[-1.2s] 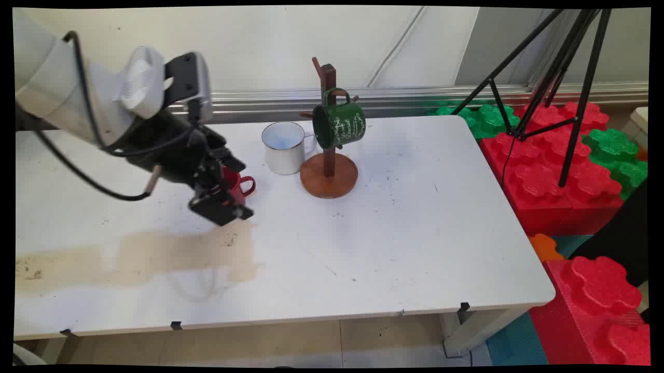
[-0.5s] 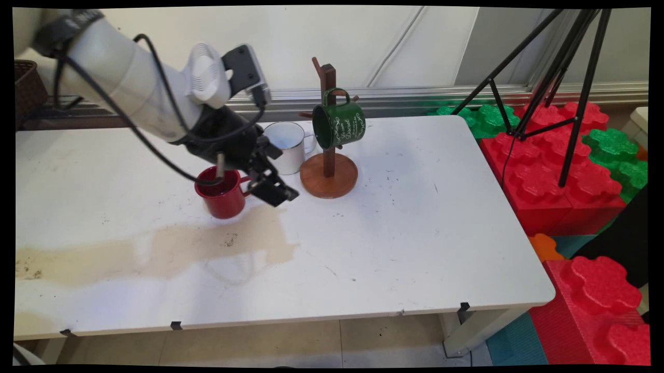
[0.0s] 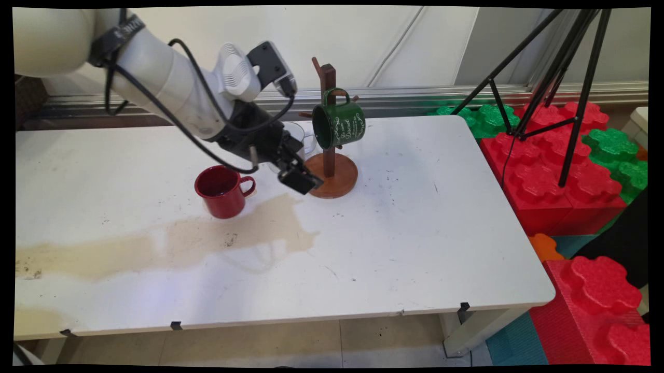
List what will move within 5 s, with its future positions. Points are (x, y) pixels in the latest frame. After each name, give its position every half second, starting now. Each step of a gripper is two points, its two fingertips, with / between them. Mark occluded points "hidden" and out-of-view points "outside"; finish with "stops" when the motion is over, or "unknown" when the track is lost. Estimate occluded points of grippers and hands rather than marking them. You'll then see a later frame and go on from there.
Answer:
green mug with white pattern: (339, 122) (339, 122) (339, 122) (339, 122) (339, 122) (339, 122) (338, 118) (342, 117) (350, 117) (350, 129) (326, 151)
black robot gripper: (322, 183)/(302, 145) (336, 168)/(314, 133) (350, 152)/(327, 122) (359, 145)/(335, 117) (358, 140)/(341, 121) (350, 134)/(345, 129) (349, 132)/(344, 126) (352, 132)/(347, 127) (358, 135)/(353, 130) (352, 148)/(347, 142) (324, 171)/(319, 164)

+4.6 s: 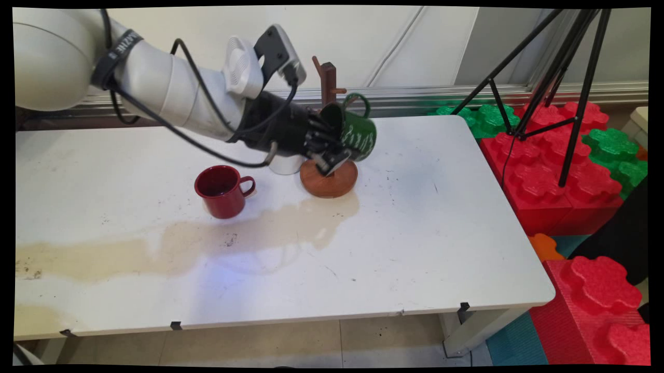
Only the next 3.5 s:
green mug with white pattern: (348, 132) (319, 156) (270, 185) (233, 202) (196, 218) (168, 232) (172, 238) (177, 244)
black robot gripper: (349, 150)/(343, 144) (316, 176)/(312, 170) (262, 205)/(260, 199) (225, 221)/(224, 214) (188, 236)/(187, 230) (160, 250)/(159, 244) (164, 255)/(163, 249) (169, 261)/(167, 255)

